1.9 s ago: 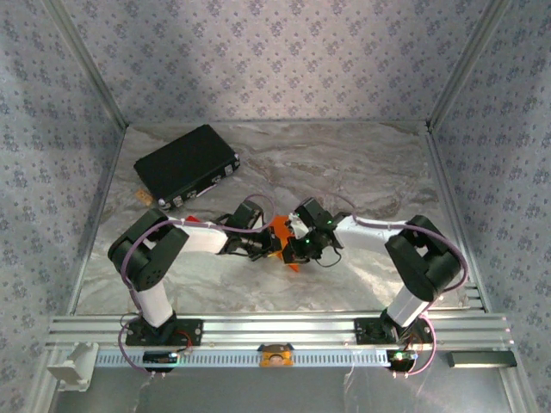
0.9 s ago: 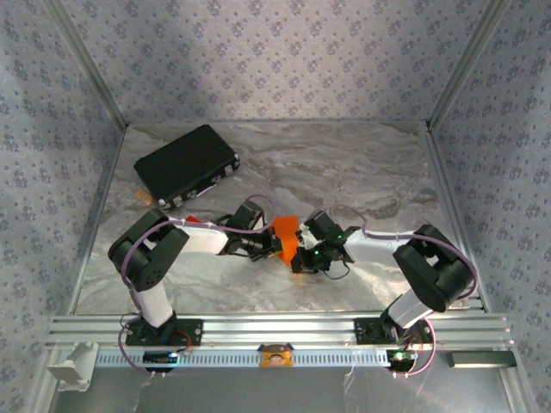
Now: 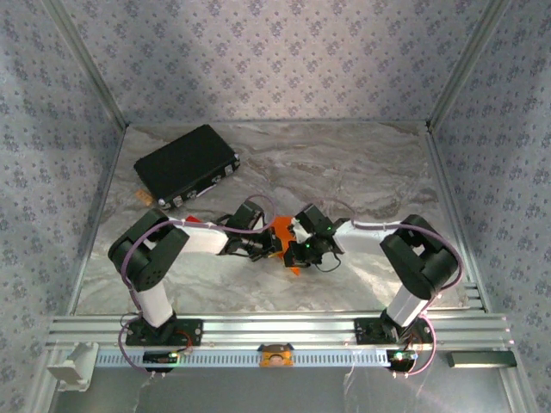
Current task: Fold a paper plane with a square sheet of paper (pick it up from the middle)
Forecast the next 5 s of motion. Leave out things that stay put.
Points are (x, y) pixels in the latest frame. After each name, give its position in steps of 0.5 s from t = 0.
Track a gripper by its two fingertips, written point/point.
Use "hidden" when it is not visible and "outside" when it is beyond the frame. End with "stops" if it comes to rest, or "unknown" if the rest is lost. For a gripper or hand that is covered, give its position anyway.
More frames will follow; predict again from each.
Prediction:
robot's left gripper: (282, 251)/(282, 251) (282, 250)/(282, 250) (282, 250)/(282, 250) (282, 248)/(282, 248) (285, 251)/(285, 251) (276, 244)/(276, 244) (268, 238)/(268, 238) (272, 235)/(272, 235) (275, 245)/(275, 245) stops
robot's right gripper: (286, 265)/(286, 265) (299, 276)/(299, 276) (285, 259)/(286, 259) (289, 265)/(290, 265) (289, 265)/(290, 265) (289, 265)/(290, 265) (289, 264)/(290, 264) (289, 264)/(290, 264) (290, 263)/(291, 263) (281, 258)/(281, 258) (299, 270)/(299, 270)

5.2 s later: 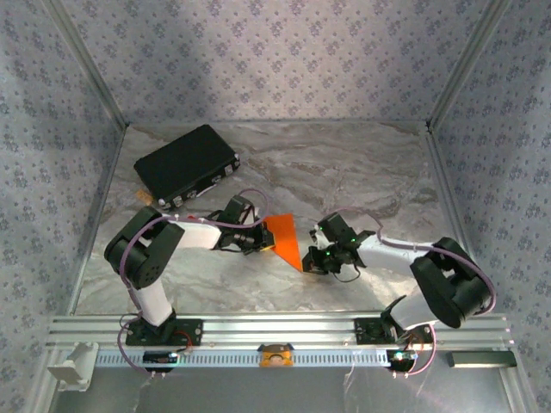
robot's left gripper: (274, 244)/(274, 244) (281, 247)/(281, 247) (270, 235)/(274, 233) (266, 234)/(271, 230) (266, 234)/(271, 230) (267, 235)/(272, 231) (266, 237)/(272, 233) (264, 235)/(274, 229) stops
robot's right gripper: (303, 270)/(304, 270) (316, 252)/(323, 253) (308, 244)/(316, 246) (301, 241)/(308, 242) (299, 242)/(305, 243) (300, 243)/(305, 244) (301, 243)/(304, 243) (301, 238)/(304, 239) (298, 240)/(304, 241) (301, 241)/(302, 241) (302, 238)/(303, 238)

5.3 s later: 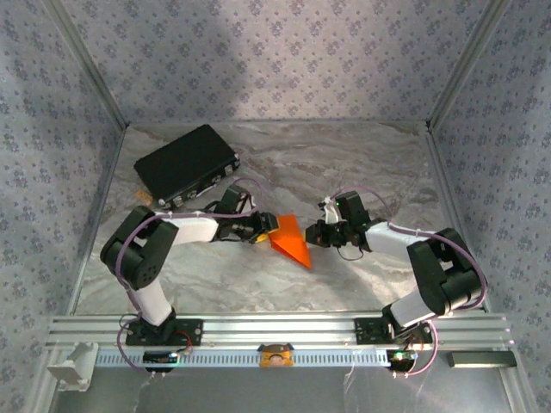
orange folded paper: (290, 239) (289, 235) (288, 230) (288, 229) (285, 228) (282, 230) stops
robot's left gripper: (269, 235)/(278, 228) (276, 228)/(276, 228) (274, 222)/(274, 222) (275, 222)/(276, 222) (275, 220)/(276, 220) (275, 221)/(275, 221) (275, 222)/(275, 221) (275, 222)/(275, 221) (275, 221)/(276, 221) (276, 221)/(276, 221) (264, 223)/(277, 213)
robot's right gripper: (303, 238)/(304, 238) (303, 237)/(311, 239) (305, 233)/(315, 232) (293, 250)/(303, 241) (293, 249)/(301, 239) (294, 245)/(299, 237) (295, 244)/(299, 238) (295, 243)/(298, 239) stops

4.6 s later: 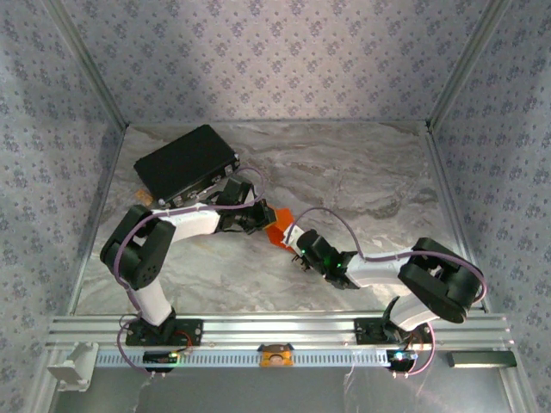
robot's left gripper: (276, 221)/(276, 221) (262, 221)/(276, 211) (261, 222)/(275, 212) (264, 221)/(272, 215) (273, 224)/(276, 222) (275, 223)/(280, 220) (263, 220)/(269, 216) (270, 222)/(270, 222) (273, 230)/(273, 230) stops

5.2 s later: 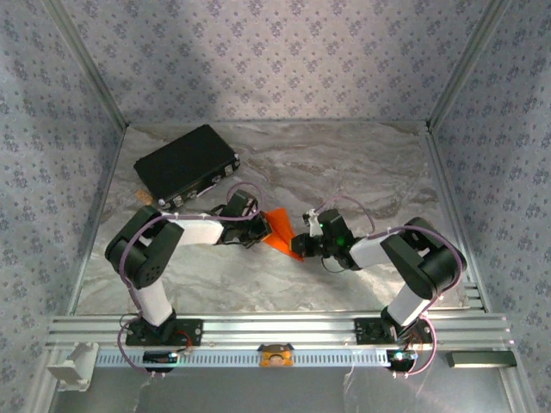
robot's left gripper: (270, 233)/(270, 233) (269, 234)/(269, 234) (270, 227)/(270, 227) (280, 226)/(280, 226) stops
robot's right gripper: (290, 244)/(291, 244) (290, 244)/(290, 244) (290, 244)/(290, 244) (290, 243)/(290, 243) (290, 243)/(290, 243) (290, 243)/(290, 243) (290, 243)/(290, 243) (290, 244)/(291, 244) (293, 248)/(294, 249) (294, 252)/(296, 253) (296, 255)/(299, 256)

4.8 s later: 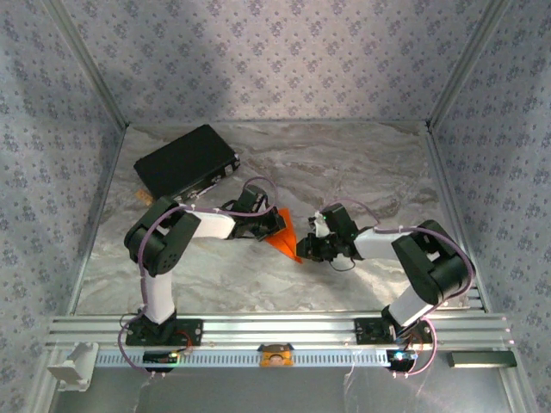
robot's right gripper: (295, 253)/(298, 254) (296, 256)/(299, 257) (299, 258)/(301, 258) (300, 260)/(302, 260) (301, 255)/(305, 256) (284, 240)/(285, 240) (284, 246)/(285, 246) (286, 249)/(287, 249) (294, 256)/(294, 256) (303, 262)/(303, 262) (288, 248)/(288, 248)

